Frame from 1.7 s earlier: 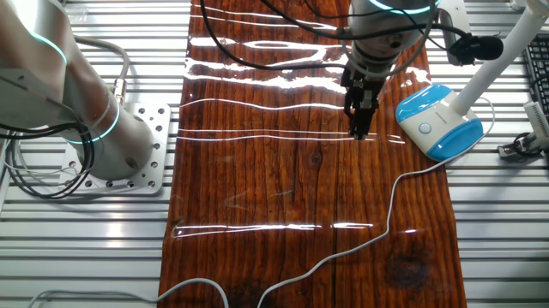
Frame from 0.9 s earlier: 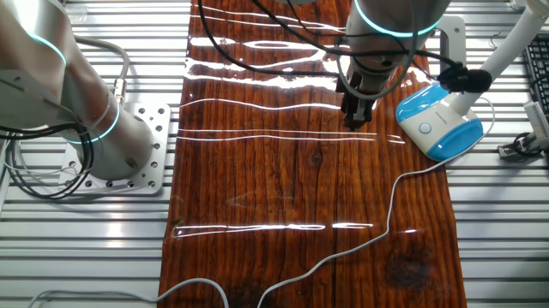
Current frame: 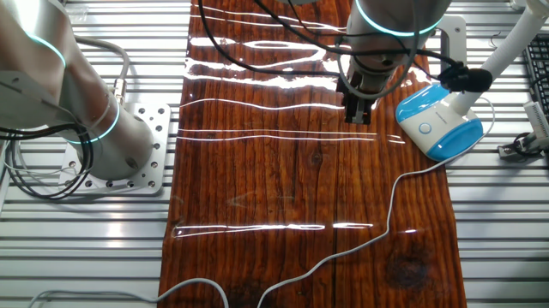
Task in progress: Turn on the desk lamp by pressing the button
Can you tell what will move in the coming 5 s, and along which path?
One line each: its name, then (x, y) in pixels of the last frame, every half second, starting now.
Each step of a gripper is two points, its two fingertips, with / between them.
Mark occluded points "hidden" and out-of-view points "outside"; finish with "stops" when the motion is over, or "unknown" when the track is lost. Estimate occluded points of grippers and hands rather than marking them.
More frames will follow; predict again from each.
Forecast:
gripper: (350, 114)/(350, 114) (351, 114)/(351, 114) (351, 114)/(351, 114) (351, 114)/(351, 114) (351, 118)/(351, 118) (359, 118)/(359, 118) (362, 120)/(362, 120) (365, 122)/(365, 122) (368, 124)/(368, 124) stops

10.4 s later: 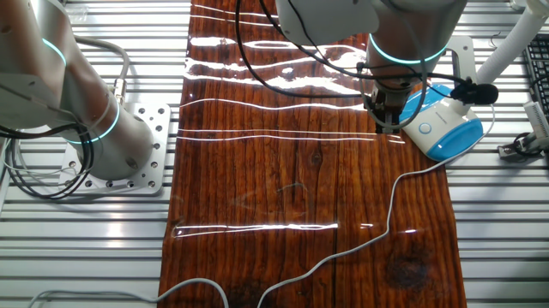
gripper: (381, 123)/(381, 123) (381, 123)/(381, 123) (381, 123)/(381, 123) (381, 123)/(381, 123) (381, 123)/(381, 123) (381, 123)/(381, 123) (380, 124)/(380, 124) (376, 125)/(376, 125) (366, 123)/(366, 123) (373, 121)/(373, 121) (379, 120)/(379, 120)

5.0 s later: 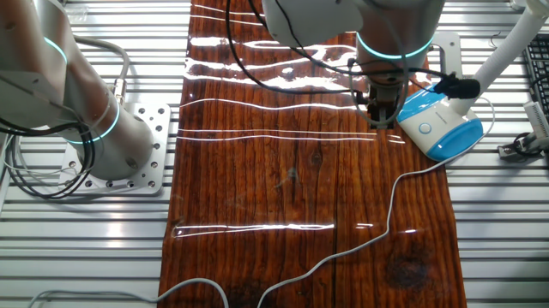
gripper: (379, 120)/(379, 120) (381, 119)/(381, 119) (384, 124)/(384, 124) (389, 134)/(389, 134) (387, 130)/(387, 130) (386, 127)/(386, 127) (389, 127)/(389, 127) (390, 126)/(390, 126) (386, 121)/(386, 121) stops

